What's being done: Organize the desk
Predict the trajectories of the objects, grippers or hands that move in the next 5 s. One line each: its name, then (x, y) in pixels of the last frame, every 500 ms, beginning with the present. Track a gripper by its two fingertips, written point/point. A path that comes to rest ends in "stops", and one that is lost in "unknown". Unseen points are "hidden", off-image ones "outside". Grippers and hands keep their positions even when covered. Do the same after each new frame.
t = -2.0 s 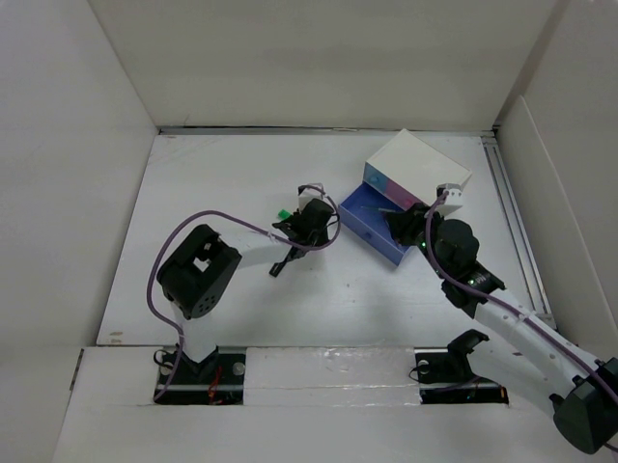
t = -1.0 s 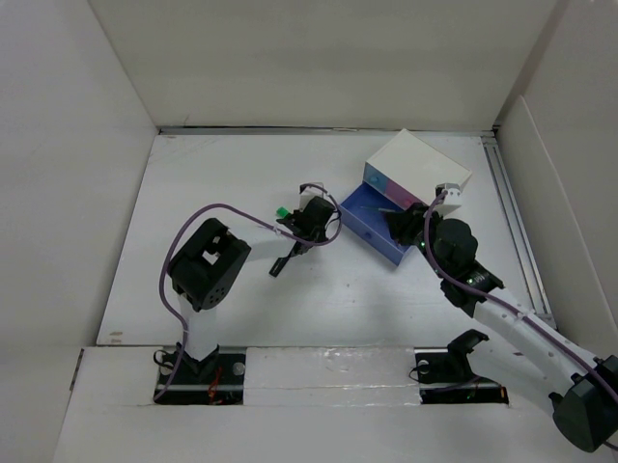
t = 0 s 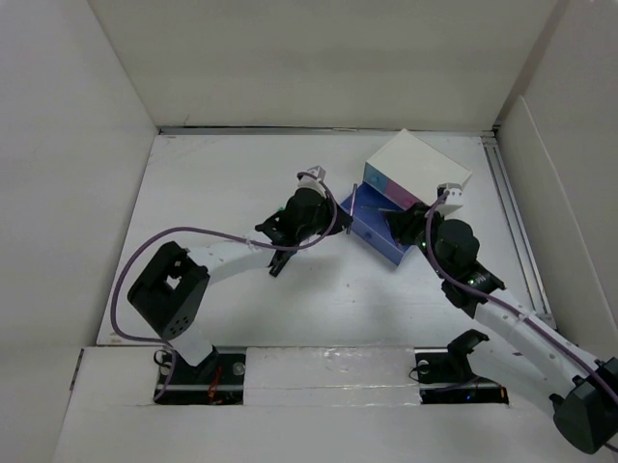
red pen: (351, 208) (379, 214) (392, 230) (392, 231) hidden hidden hidden hidden (392, 231) stops
black pen: hidden hidden hidden hidden hidden hidden hidden (332, 212) (369, 219) (379, 231) (379, 231)
robot's left gripper: (349, 219)/(352, 218) (376, 224)/(380, 222) (374, 221)/(381, 219) (304, 227)/(317, 225) (295, 241)/(308, 241) (301, 237)/(310, 238) (314, 235)/(317, 235) (324, 217)/(328, 217) (366, 231)/(369, 231) (385, 223)/(396, 219) (345, 217)/(353, 215)

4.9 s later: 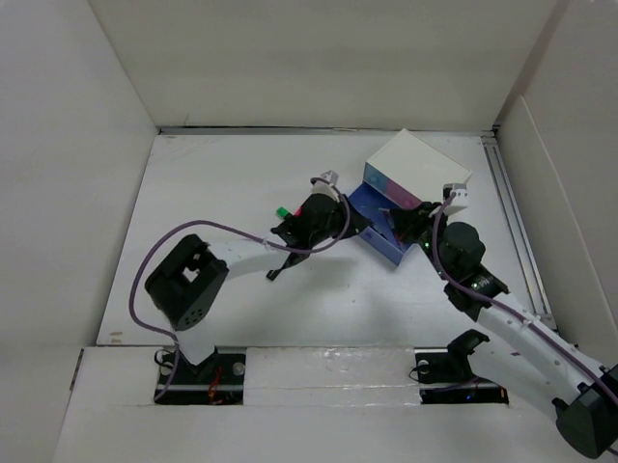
translucent white pen: hidden hidden hidden hidden (270, 242) (276, 247) (273, 229) (347, 216) (382, 208) (390, 226) (390, 226)
blue-capped highlighter: (280, 264) (280, 264) (280, 264) (280, 264) (280, 264) (293, 268) stops
robot's left gripper: (362, 221)/(367, 220) (283, 231)/(307, 228) (269, 241)/(293, 242) (264, 238)/(287, 238) (272, 237)/(281, 238) (275, 242)/(278, 242) (273, 222)/(276, 222) (344, 208)/(346, 207) (382, 200)/(384, 199) (376, 199)/(380, 197) (362, 233)/(365, 233)
robot's right gripper: (392, 208)/(392, 208) (381, 211)/(388, 211) (381, 211)/(388, 211) (381, 212)/(387, 211) (380, 212)/(386, 212) (380, 212)/(386, 212) (380, 212)/(387, 212) (395, 207)/(400, 207) (406, 206)/(411, 206) (406, 206)/(408, 207) (403, 208)/(403, 208)

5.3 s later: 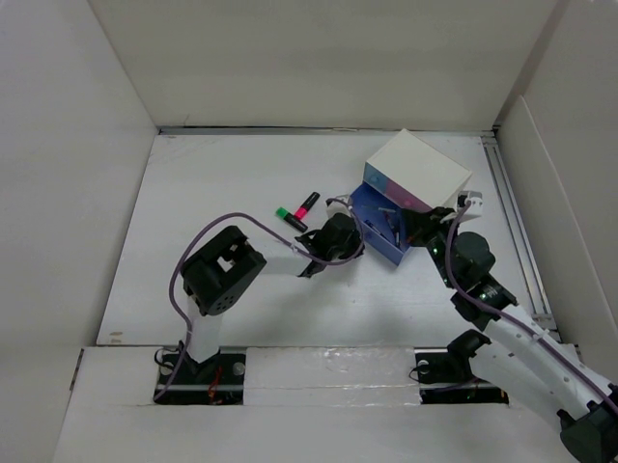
blue drawer: (379, 221) (386, 214) (394, 207) stops
pink drawer: (410, 195) (410, 195) (410, 195) (410, 195) (410, 195) (410, 195) (410, 195) (410, 195) (410, 195) (409, 199) (402, 206)
robot's left gripper: (362, 245)/(364, 245) (377, 233)/(379, 233) (390, 220)/(392, 220) (394, 213)/(396, 213) (381, 221)/(386, 222) (396, 195)/(407, 196) (398, 198)/(410, 202) (403, 199)/(415, 204) (408, 201)/(413, 203) (403, 206)/(408, 208) (390, 217)/(395, 220)
robot's right gripper: (402, 208)/(402, 208) (401, 209)/(401, 209) (404, 207)/(404, 207) (407, 208)/(407, 208) (409, 207)/(409, 207) (411, 207)/(411, 207) stops

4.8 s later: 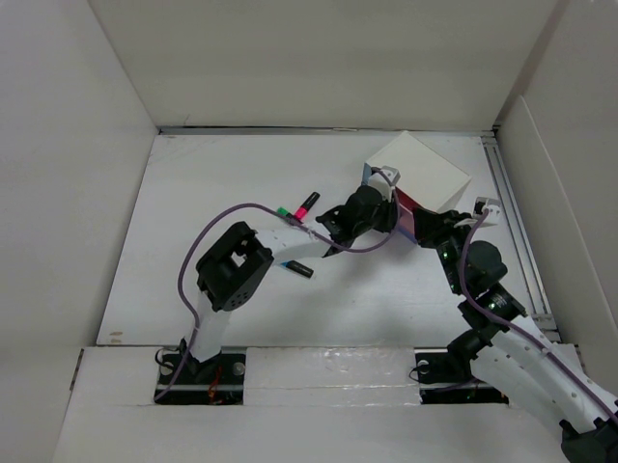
pink drawer: (405, 204) (399, 209) (396, 212) stops
robot's left gripper: (395, 213)/(400, 215) (386, 221)/(391, 223) (379, 226)/(384, 228) (372, 227)/(381, 231) (340, 219)/(370, 227) (279, 268)/(309, 256) (289, 274)/(310, 262) (292, 265)/(303, 259) (291, 263)/(298, 260) (289, 266)/(297, 263) (326, 227)/(334, 226)
robot's right gripper: (414, 207)/(416, 207) (405, 212)/(405, 212) (406, 214)/(406, 214) (411, 213)/(411, 213) (413, 209)/(415, 210) (392, 212)/(400, 213) (385, 215)/(393, 215) (386, 215)/(394, 214) (388, 214)/(396, 213) (389, 213)/(397, 213) (401, 208)/(408, 208)

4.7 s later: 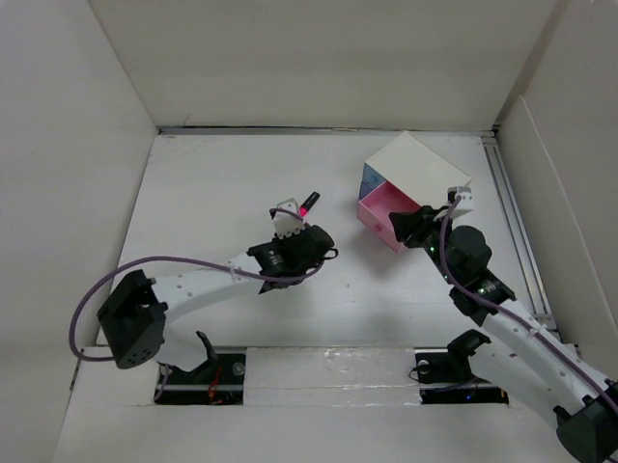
blue-capped highlighter: hidden (388, 187) (394, 195) (391, 211) (389, 219) stops
green-capped highlighter: hidden (292, 220) (292, 220) (292, 220) (292, 220) hidden hidden (295, 214) (293, 223) (331, 226) (333, 226)
pink-capped highlighter: (307, 205) hidden (307, 205) hidden (307, 205) (314, 198) (320, 193) (320, 193) (320, 193) (320, 193) hidden
robot's left gripper: (303, 251)/(312, 248) (372, 195)/(381, 195) (392, 200)/(400, 199) (384, 197)/(403, 193) (305, 186)/(321, 177) (292, 220)/(310, 212) (287, 216)/(304, 209) (291, 210)/(298, 207) (283, 214)/(288, 212) (313, 190)/(315, 189) (317, 211)/(333, 207)
robot's right gripper: (391, 212)/(399, 212) (413, 205)/(420, 206) (419, 206)/(426, 207) (418, 206)/(425, 207) (413, 207)/(421, 208) (406, 209)/(414, 210) stops

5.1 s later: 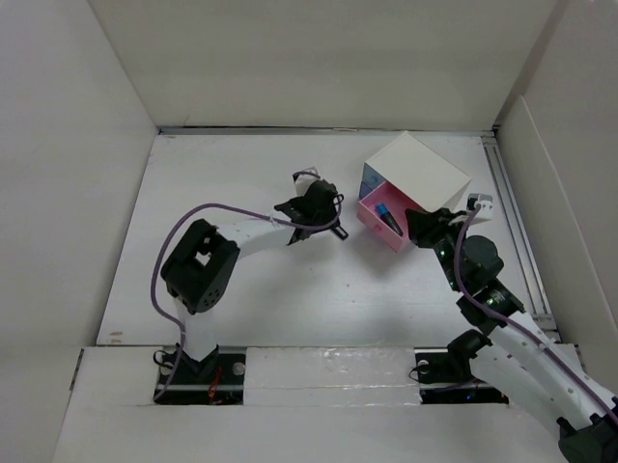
green-capped highlighter: (333, 226) (332, 226) (321, 226) (314, 228) (313, 230) (352, 181) (375, 200) (395, 211) stops
robot's left gripper: (315, 223)/(333, 218) (323, 221)/(341, 216) (315, 219)/(325, 217) (306, 224)/(319, 223) (309, 227)/(316, 227) (352, 168)/(360, 167) (389, 185)/(396, 183) (384, 186)/(404, 184) (309, 159)/(331, 155) (304, 182)/(325, 186) (309, 190)/(323, 196)

